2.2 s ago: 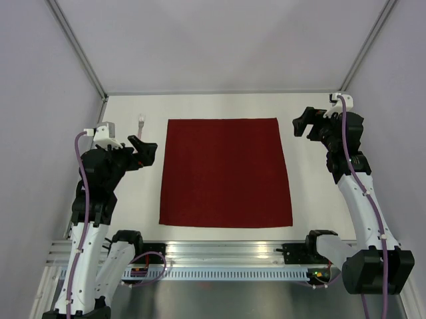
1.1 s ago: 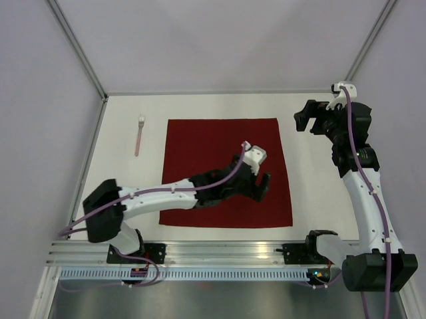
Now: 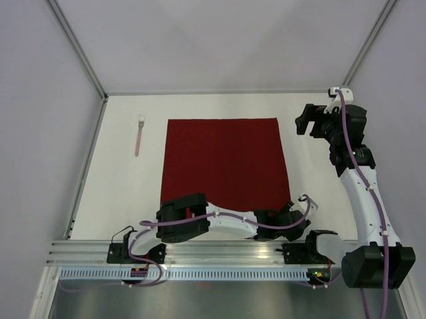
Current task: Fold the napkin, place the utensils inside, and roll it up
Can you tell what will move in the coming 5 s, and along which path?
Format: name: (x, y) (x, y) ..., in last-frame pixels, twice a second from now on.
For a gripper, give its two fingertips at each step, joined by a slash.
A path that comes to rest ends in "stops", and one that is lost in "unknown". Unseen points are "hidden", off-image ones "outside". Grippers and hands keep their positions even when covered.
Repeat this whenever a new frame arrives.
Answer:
dark red napkin: (225, 173) (226, 175) (229, 176) (229, 177) (223, 172) (214, 166) (209, 162) (206, 159) (205, 157) stops
robot's left gripper: (290, 220)/(298, 229) (293, 222)/(295, 224) (294, 223)/(294, 223) (294, 217)/(294, 217) (254, 177)/(254, 177) (224, 147)/(224, 147) (202, 135)/(202, 135) (196, 122)/(196, 122) (192, 118)/(192, 118) (188, 117)/(188, 117) (187, 113)/(187, 113)

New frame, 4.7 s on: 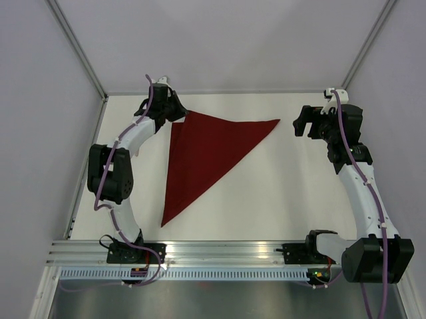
robot's left gripper: (187, 112)/(187, 112) (187, 114)/(187, 114) (184, 114)/(184, 114) (183, 120)/(183, 120) (179, 123)/(179, 123) (176, 121)/(179, 120) (152, 124)/(161, 119) (133, 137)/(142, 132) (135, 137)/(143, 133) (137, 137)/(140, 135) (139, 137)/(140, 136)

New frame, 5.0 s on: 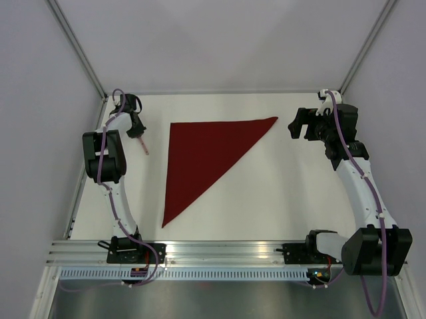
fork with pink handle: (138, 136) (140, 132) (177, 134) (201, 150) (222, 162) (223, 163) stops
robot's left gripper: (139, 137)/(140, 136) (141, 132)/(141, 132) (191, 135)/(191, 135) (217, 162)/(218, 163) (222, 162)/(223, 162) (224, 163)/(224, 163) (225, 163)/(225, 163) (225, 163)/(226, 163) (226, 162)/(227, 163) (225, 160)/(228, 162) (222, 145)/(228, 148)

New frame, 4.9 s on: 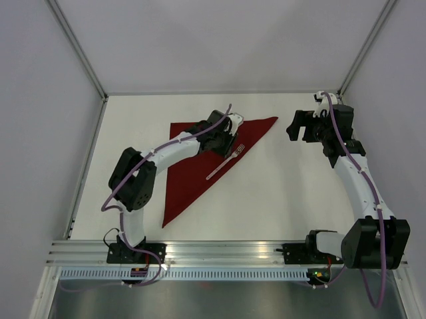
dark red napkin: (204, 157) (204, 157) (204, 157) (204, 157) (204, 157) (204, 157) (204, 156) (207, 153) (211, 149) (215, 146) (215, 145)
robot's left gripper: (224, 149)/(230, 152) (161, 122)/(172, 123) (141, 138)/(151, 138) (139, 139)/(150, 139) (140, 140)/(151, 140) (143, 142)/(153, 142) (144, 142)/(155, 142) (150, 139)/(160, 140) (154, 138)/(164, 139) (160, 138)/(170, 139) (167, 137)/(177, 139)
robot's right gripper: (287, 129)/(309, 128) (223, 157)/(238, 144) (175, 215)/(180, 198) (166, 233)/(167, 219) (164, 230)/(165, 216) (163, 224)/(164, 218) (162, 214)/(162, 214) (172, 179)/(172, 179) (217, 132)/(217, 132) (236, 134)/(236, 134) (244, 139)/(244, 139)

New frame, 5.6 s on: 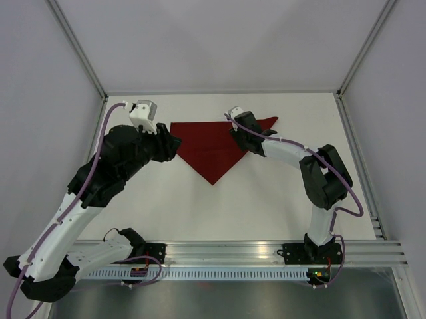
robot's left gripper: (171, 138)/(181, 139) (179, 143)/(188, 144) (186, 145)/(196, 146) (187, 144)/(196, 146) (187, 146)/(196, 147) (188, 147)/(197, 148) (186, 148)/(195, 150) (186, 149)/(195, 151) (187, 150)/(196, 151) stops
robot's right gripper: (243, 142)/(251, 136) (261, 112)/(272, 110) (270, 119)/(279, 122) (272, 118)/(277, 121) (273, 120)/(274, 121) (253, 109)/(254, 109) (224, 141)/(224, 141) (218, 158)/(219, 157) (216, 165)/(216, 164) (214, 169)/(217, 165) (213, 174)/(218, 168)

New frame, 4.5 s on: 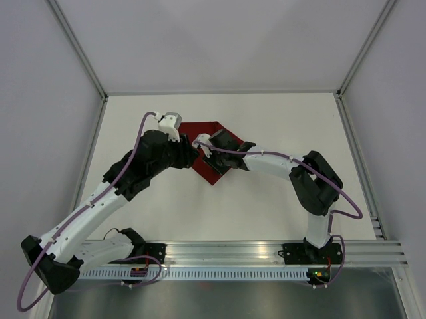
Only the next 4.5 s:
robot's left gripper: (189, 151)/(198, 153) (190, 150)/(199, 151) (205, 143)/(214, 144) (237, 150)/(247, 156) (232, 159)/(240, 166) (229, 160)/(236, 167) (228, 161)/(233, 166) (229, 163)/(231, 165) (230, 163)/(230, 163) (229, 171)/(229, 171)
robot's right gripper: (214, 170)/(218, 165) (214, 174)/(218, 168) (243, 136)/(250, 132) (275, 119)/(282, 118) (287, 119)/(293, 118) (286, 121)/(292, 121) (286, 123)/(292, 123) (285, 127)/(291, 127) (285, 131)/(291, 130) (287, 133)/(292, 132)

